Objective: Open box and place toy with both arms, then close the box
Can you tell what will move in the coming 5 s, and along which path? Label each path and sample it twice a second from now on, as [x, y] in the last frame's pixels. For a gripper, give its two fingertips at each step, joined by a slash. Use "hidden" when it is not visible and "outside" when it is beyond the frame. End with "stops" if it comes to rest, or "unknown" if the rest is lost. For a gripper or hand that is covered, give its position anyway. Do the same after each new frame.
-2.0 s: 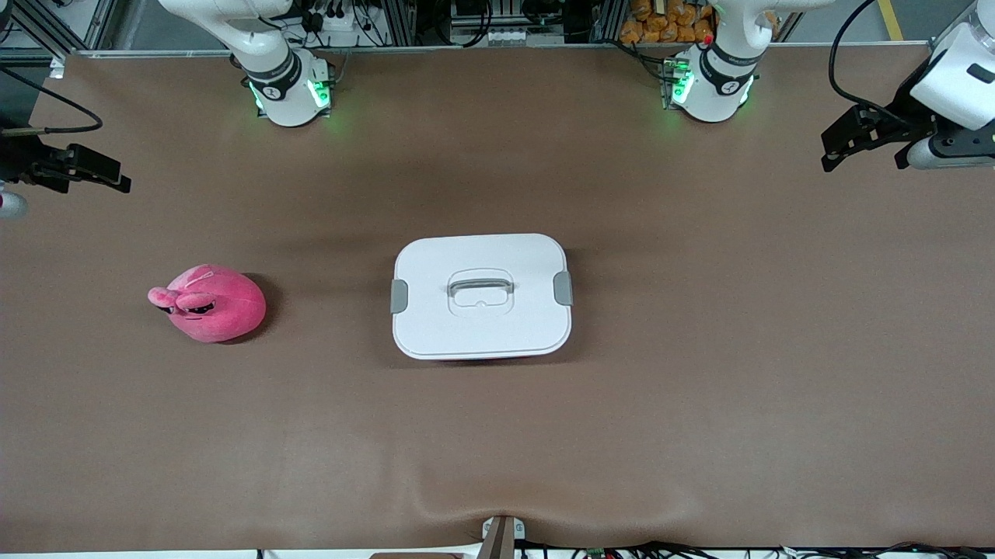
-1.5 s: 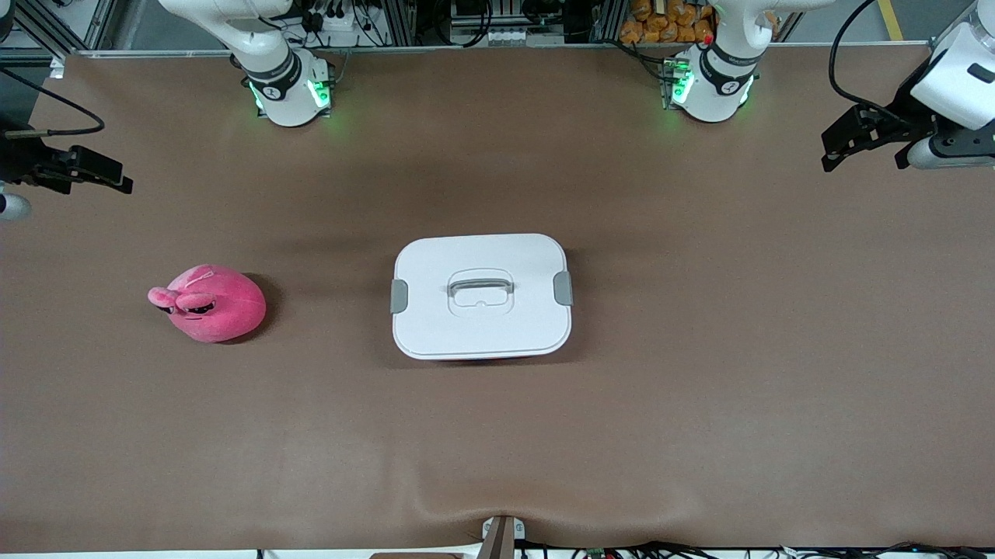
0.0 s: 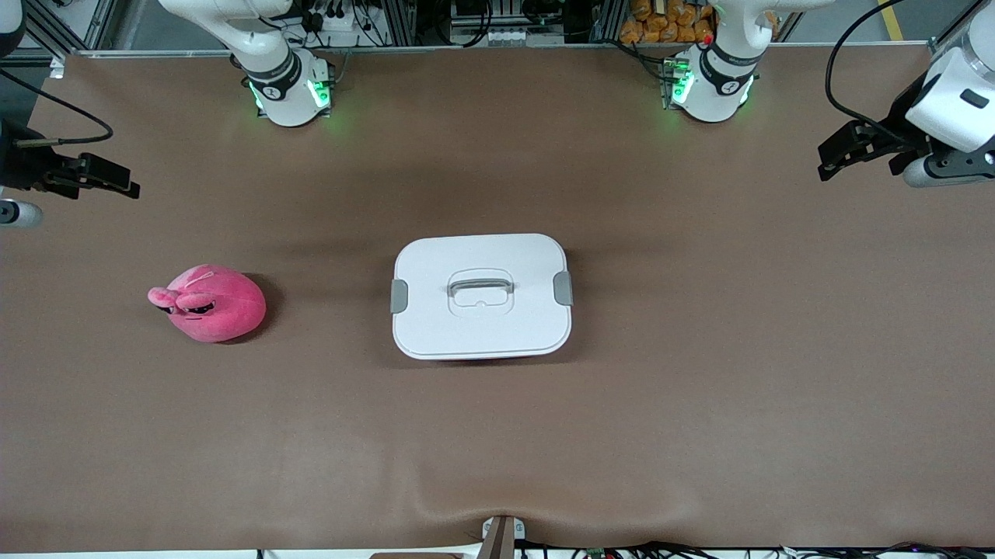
robot's left gripper: [824, 176]/[889, 170] [810, 188]/[871, 175] [778, 199]/[833, 177] [736, 218]/[784, 190] [674, 235]/[710, 197] [624, 253]/[648, 210] [586, 260]/[602, 215] [557, 274]/[566, 232] [530, 279]/[535, 243] [508, 282]/[510, 252] [491, 286]/[491, 260]
robot's right gripper: [80, 193]/[136, 192] [108, 221]/[161, 219] [128, 235]/[177, 228] [131, 252]/[178, 231] [137, 267]/[179, 237] [145, 285]/[179, 246] [154, 307]/[174, 262] [176, 327]/[180, 282] [191, 330]/[190, 287] [197, 331]/[195, 289] [199, 332]/[198, 290]

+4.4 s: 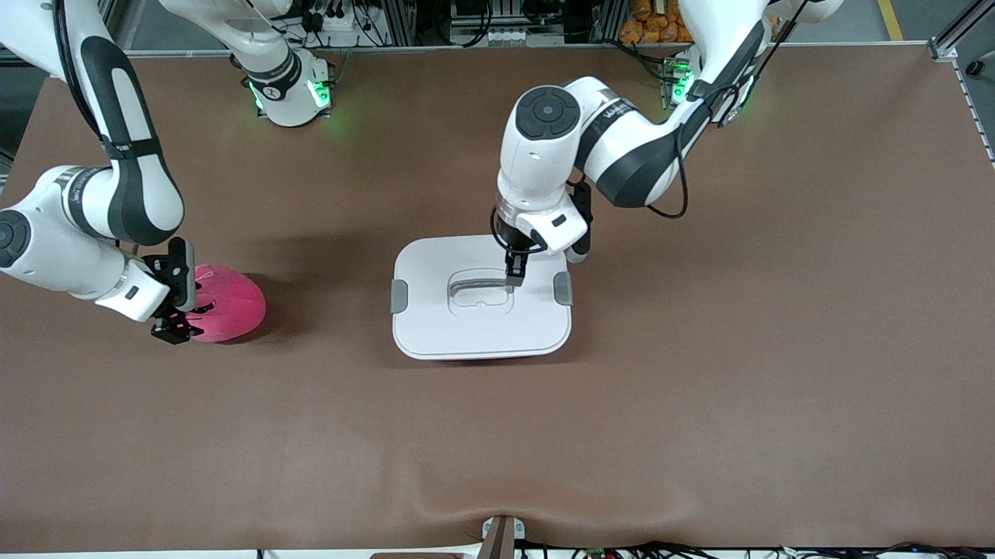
pink plush toy: [211, 303] [211, 303] [211, 303] [211, 303] [213, 305] [215, 306] [215, 309] [216, 304] [222, 289] [248, 280] [308, 273]
white box lid with grey handle: [482, 295] [482, 295] [482, 295] [482, 295] [482, 295] [482, 295] [482, 295] [480, 296] [496, 300] [534, 308] [591, 312]
robot's left gripper: [511, 281]/[514, 250] [494, 285]/[494, 258] [484, 289]/[484, 263] [482, 292]/[481, 268] [480, 293]/[480, 274] [480, 289]/[480, 281] [480, 287]/[480, 284] [478, 288]/[478, 285] [484, 288]/[484, 285] [532, 302]/[533, 298] [597, 303]/[597, 300]
robot's right gripper: [197, 331]/[195, 288] [199, 332]/[197, 289] [200, 332]/[200, 292] [198, 327]/[201, 288] [201, 312]/[202, 304] [200, 311]/[201, 305] [197, 311]/[198, 305] [190, 302]/[192, 296] [189, 285]/[193, 279] [214, 279]/[219, 274] [270, 272]/[276, 269]

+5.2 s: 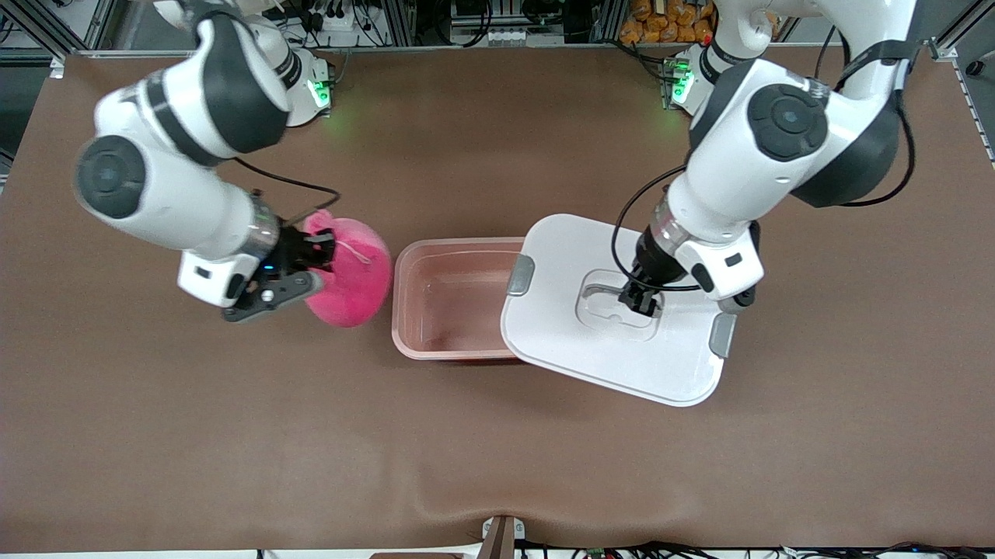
pink plush toy: [345, 270] [383, 277] [421, 284] [441, 288] [448, 291] [446, 300] [446, 303] [457, 304] [474, 306] [480, 306] [484, 307]
white box lid with grey handle: [619, 309] [665, 299] [711, 288] [749, 285] [784, 278] [790, 276] [802, 275] [810, 275] stops
robot's left gripper: [624, 301]/[625, 297] [686, 295]/[688, 291] [725, 284]/[727, 280] [760, 280]/[762, 277] [806, 275]/[809, 272] [802, 274]/[805, 271] [812, 274]/[815, 271] [822, 273]/[824, 271] stops
robot's right gripper: [320, 270]/[327, 267] [399, 277]/[406, 275] [404, 281]/[411, 280] [425, 285]/[432, 283] [427, 291]/[434, 290] [430, 300]/[437, 299] [424, 307]/[430, 306] [446, 305]/[452, 303] [484, 304]/[489, 302] [513, 311]/[520, 307] [510, 326]/[537, 307]

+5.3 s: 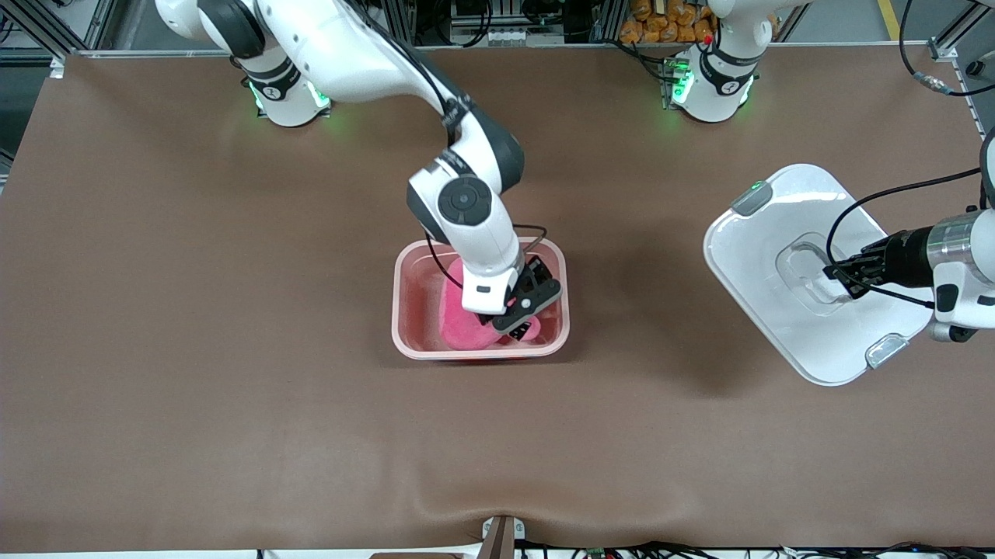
white box lid with grey handle: [818, 275] [773, 268] [714, 266] [644, 273] [589, 289] [538, 299] [506, 293] [488, 287] [484, 292] stops
robot's left gripper: [829, 273]/[832, 270] [795, 269]/[798, 266] [732, 263]/[734, 260] [650, 269]/[652, 265] [594, 284]/[595, 280] [542, 292]/[542, 289] [508, 285]/[508, 282] [490, 279]/[490, 276] [486, 284]/[486, 281] stops
robot's right gripper: [500, 320]/[537, 294] [414, 313]/[461, 290] [254, 319]/[307, 305] [118, 264]/[171, 260] [70, 212]/[126, 210] [56, 188]/[113, 188] [37, 183]/[100, 183] [47, 187]/[108, 187] [49, 191]/[111, 190] stops

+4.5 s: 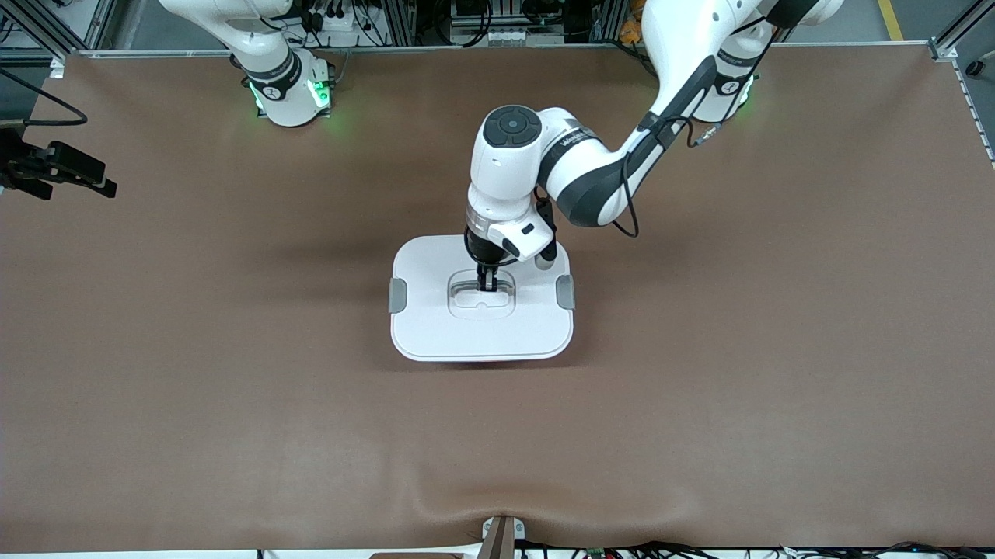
robot's left gripper: [481, 288]/[481, 285] [480, 289]/[480, 286] [478, 287]/[478, 284] [477, 287]/[476, 284] [477, 288]/[477, 284] [479, 303]/[478, 271] [493, 299]/[494, 258] [543, 310]/[556, 267] [621, 320]/[640, 273] [691, 316]/[725, 275] [786, 290]/[832, 260]

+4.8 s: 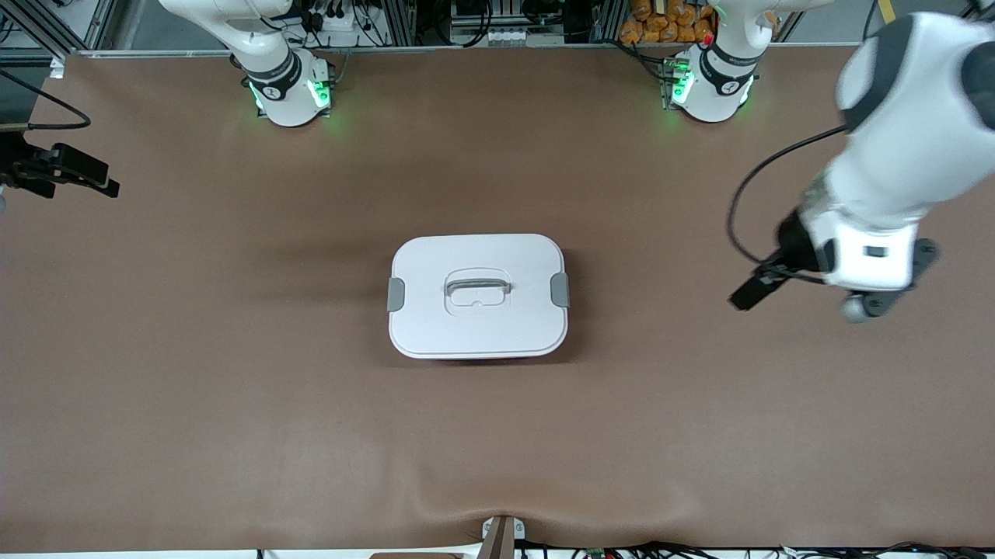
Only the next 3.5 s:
robot's left gripper: [737, 304]/[777, 267] [823, 268]/[879, 248] [849, 204]/[911, 193] [830, 160]/[893, 152] [829, 162]/[892, 154] [834, 161]/[897, 153] stops

